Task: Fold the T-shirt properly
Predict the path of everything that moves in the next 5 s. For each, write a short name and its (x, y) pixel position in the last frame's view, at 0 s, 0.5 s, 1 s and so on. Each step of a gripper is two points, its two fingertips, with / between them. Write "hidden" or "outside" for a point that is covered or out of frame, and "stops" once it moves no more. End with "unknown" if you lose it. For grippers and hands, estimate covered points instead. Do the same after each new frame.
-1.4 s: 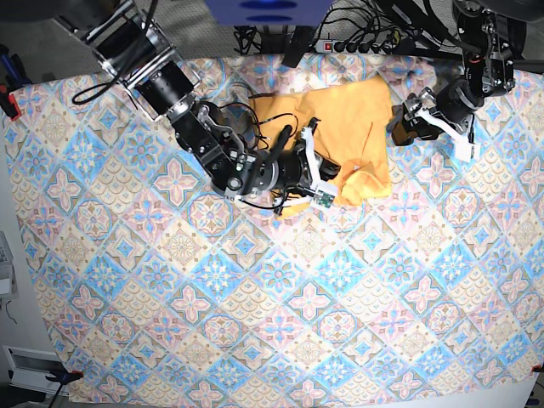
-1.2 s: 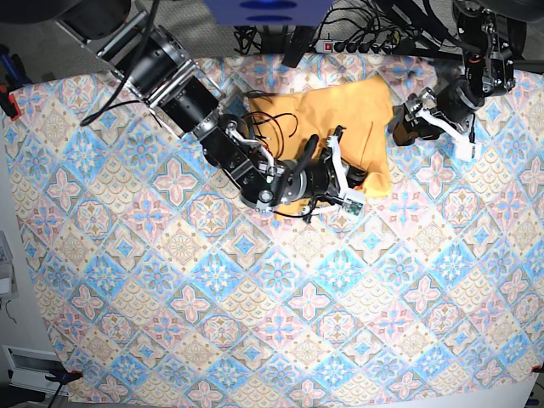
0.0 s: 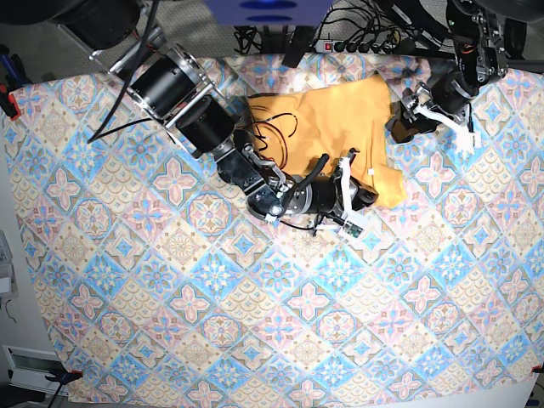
yellow T-shirt: (327, 144) (328, 146) (328, 146) (326, 148) (317, 156) (307, 163) (304, 167) (306, 169) (307, 170) (301, 184) (269, 209)
robot's left gripper: (408, 124)/(386, 128) (374, 113)/(350, 111) (345, 98)/(318, 88) (338, 88)/(336, 87) (353, 134)/(351, 133) (348, 190)/(346, 190) (360, 198)/(358, 197) (390, 134)/(388, 134) (385, 117)/(383, 117) (396, 116)/(394, 116) (395, 118)/(394, 117)
robot's right gripper: (364, 188)/(363, 190) (304, 217)/(302, 220) (289, 196)/(287, 198) (285, 194)/(283, 196) (255, 173)/(254, 176) (232, 142)/(231, 144) (225, 169)/(223, 171) (308, 143)/(307, 146) (340, 132)/(340, 135) (317, 146)/(316, 148) (271, 189)/(270, 191)

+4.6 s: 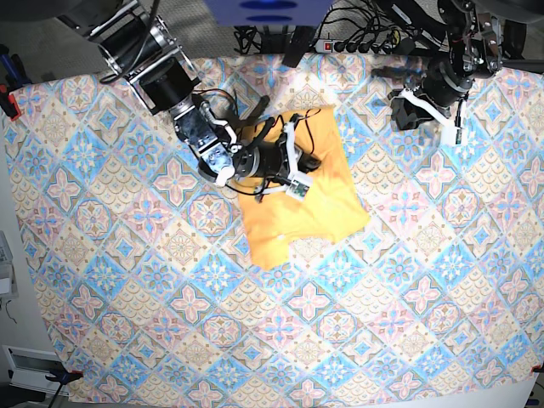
yellow T-shirt: (299, 187) (262, 215) (227, 227) (192, 240) (172, 247) stops
robot's left gripper: (395, 117)/(393, 117) (396, 117)/(394, 117) (395, 117)/(393, 117) (395, 117)/(393, 117) (395, 116)/(393, 116) (394, 115)/(392, 115) (394, 77)/(392, 77) (392, 42)/(390, 42) (363, 4)/(361, 4) (347, 2)/(345, 2) outside
robot's right gripper: (302, 159)/(301, 161) (270, 192)/(268, 194) (225, 214)/(224, 216) (183, 226)/(181, 227) (201, 218)/(199, 220) (169, 221)/(167, 222) (122, 119)/(119, 121) (127, 45)/(125, 46) (157, 3)/(155, 3) outside (224, 10)/(222, 10)

